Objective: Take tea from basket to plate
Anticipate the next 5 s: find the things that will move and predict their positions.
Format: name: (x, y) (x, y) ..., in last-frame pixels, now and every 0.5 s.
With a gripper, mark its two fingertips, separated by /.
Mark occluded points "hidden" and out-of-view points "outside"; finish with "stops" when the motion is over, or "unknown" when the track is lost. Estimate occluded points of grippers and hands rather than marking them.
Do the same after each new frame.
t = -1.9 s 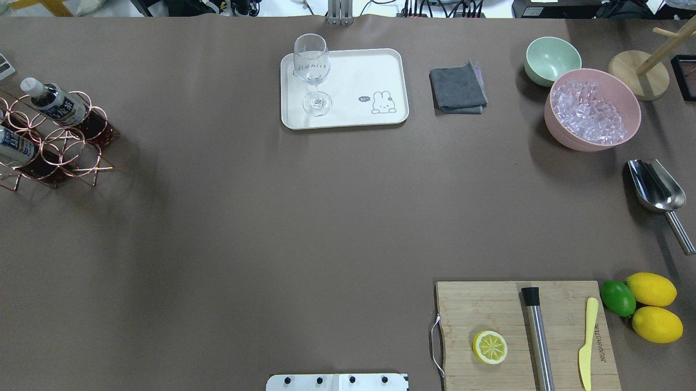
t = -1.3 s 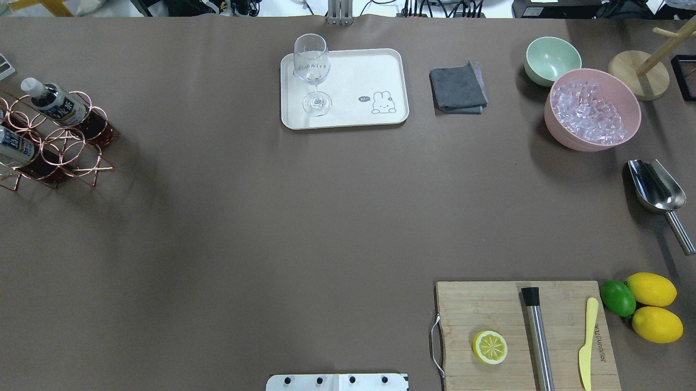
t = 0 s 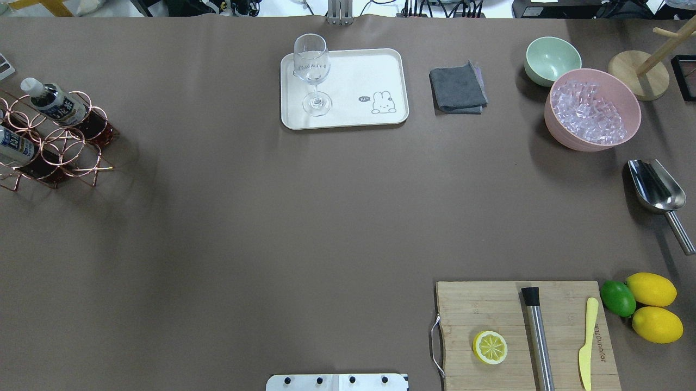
copper wire basket: (39, 141) (39, 141) (39, 141) (39, 141) (39, 141) (39, 141) (42, 138) (48, 133) (61, 127) (111, 115) (163, 129)
tea bottle with white cap: (71, 113) (71, 113) (71, 113) (71, 113) (71, 113) (71, 113) (75, 109) (82, 104) (99, 97) (159, 87) (217, 104)
tea bottle with white cap: (23, 151) (23, 151) (23, 151) (23, 151) (23, 151) (23, 151) (25, 148) (29, 143) (42, 137) (97, 125) (152, 138)
tea bottle with white cap: hidden hidden hidden hidden hidden hidden hidden hidden (18, 100) (69, 77) (123, 86)
left gripper: outside outside outside outside outside outside outside outside outside (38, 21)/(45, 7) (89, 33)/(97, 18)

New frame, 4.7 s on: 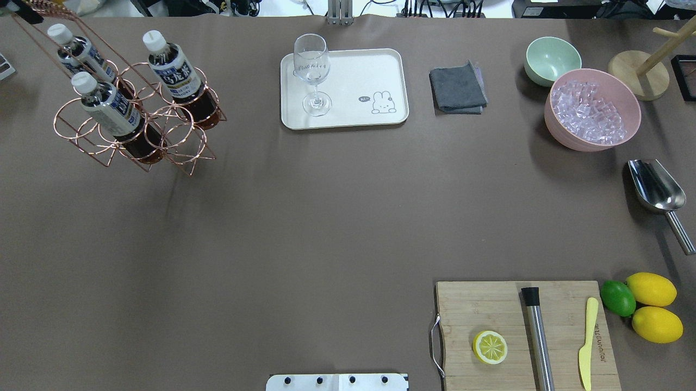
copper wire basket: (133, 110) (191, 136) (261, 132) (292, 157) (323, 183) (343, 194) (342, 196) stops
tea bottle with white cap: (185, 83) (244, 111) (308, 104) (337, 129) (366, 154) (384, 164) (386, 167) stops
tea bottle with white cap: (121, 119) (180, 146) (255, 145) (287, 171) (319, 197) (339, 208) (338, 210) (336, 213) stops
tea bottle with white cap: (91, 67) (151, 95) (220, 100) (248, 128) (276, 155) (295, 168) (297, 167) (297, 170) stops
left gripper: (38, 21)/(45, 7) (130, 42)/(138, 27) (220, 64)/(227, 49) (263, 89)/(269, 74) (307, 114)/(311, 99) (332, 137)/(336, 122) (330, 148)/(334, 134) stops
right gripper: outside outside outside outside outside outside outside outside (588, 77)/(600, 60) (519, 62)/(531, 54) (459, 67)/(471, 68)

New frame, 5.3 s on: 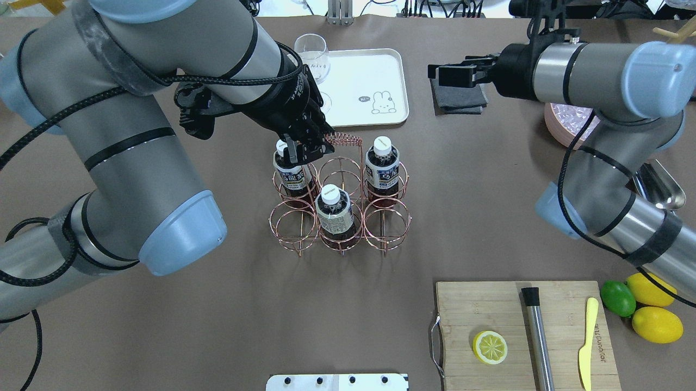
right gripper: (428, 72)/(439, 77) (393, 91)/(402, 101) (370, 108)/(378, 120) (362, 126)/(369, 139) (363, 131)/(370, 145) (365, 135)/(372, 149) (365, 145)/(372, 160) (364, 153)/(371, 167) (364, 154)/(372, 169) (366, 149)/(375, 167) (369, 143)/(379, 163)

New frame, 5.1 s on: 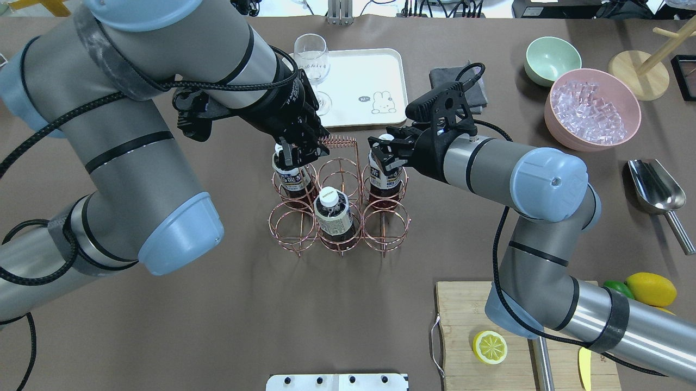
copper wire basket: (339, 201) (338, 203) (333, 206) (333, 206) (336, 202) (337, 201) (337, 199) (332, 172) (297, 133) (248, 122) (197, 115)
tea bottle with white cap: (385, 171) (383, 172) (383, 176) (388, 171) (411, 143) (441, 114) (453, 93) (418, 29) (397, 25) (385, 32) (375, 39)
tea bottle with white cap: (335, 217) (333, 219) (327, 221) (327, 222) (331, 219) (332, 218) (332, 217) (326, 189) (290, 152) (238, 138) (183, 127)
tea bottle with white cap: (294, 175) (294, 175) (293, 175) (293, 175) (292, 175) (291, 175) (291, 174) (283, 152) (249, 108) (205, 91) (160, 75)
left gripper: (324, 152)/(327, 138) (324, 152)/(327, 138) (324, 152)/(327, 138) (324, 152)/(327, 138) (324, 151)/(327, 137) (323, 150)/(326, 136) (321, 147)/(324, 133) (297, 107)/(302, 92) (253, 74)/(257, 57) (190, 58)/(196, 42) (125, 45)/(132, 28)
right gripper: (370, 141)/(380, 162) (370, 141)/(380, 162) (370, 144)/(382, 166) (379, 138)/(392, 161) (404, 102)/(419, 121) (439, 63)/(454, 77) (453, 44)/(467, 54) outside outside outside (362, 9)/(374, 16)

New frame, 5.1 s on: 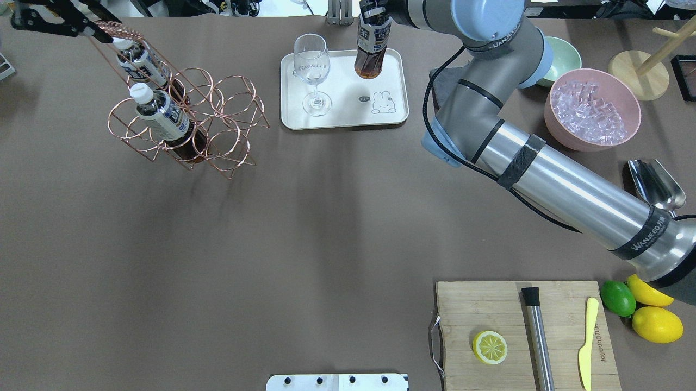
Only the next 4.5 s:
copper wire basket: (185, 113) (75, 142) (46, 147) (28, 162) (39, 146) (38, 126) (37, 115) (35, 105) (36, 108) (39, 111)
tea bottle with white cap: (372, 41) (372, 58) stops
tea bottle with white cap: (170, 124) (50, 146) (25, 146) (4, 172) (11, 155) (10, 135) (12, 125) (13, 115) (16, 118) (17, 121)
tea bottle with white cap: (149, 72) (70, 95) (57, 95) (27, 111) (9, 100) (3, 97) (3, 88) (3, 80) stops
right gripper: (362, 9)/(374, 16) (358, 28)/(368, 38) (360, 29)/(369, 39) (358, 29)/(367, 39) (341, 28)/(349, 38) (370, 35)/(378, 43) (479, 53)/(484, 48) (578, 77)/(581, 60) (617, 93)/(620, 77) outside

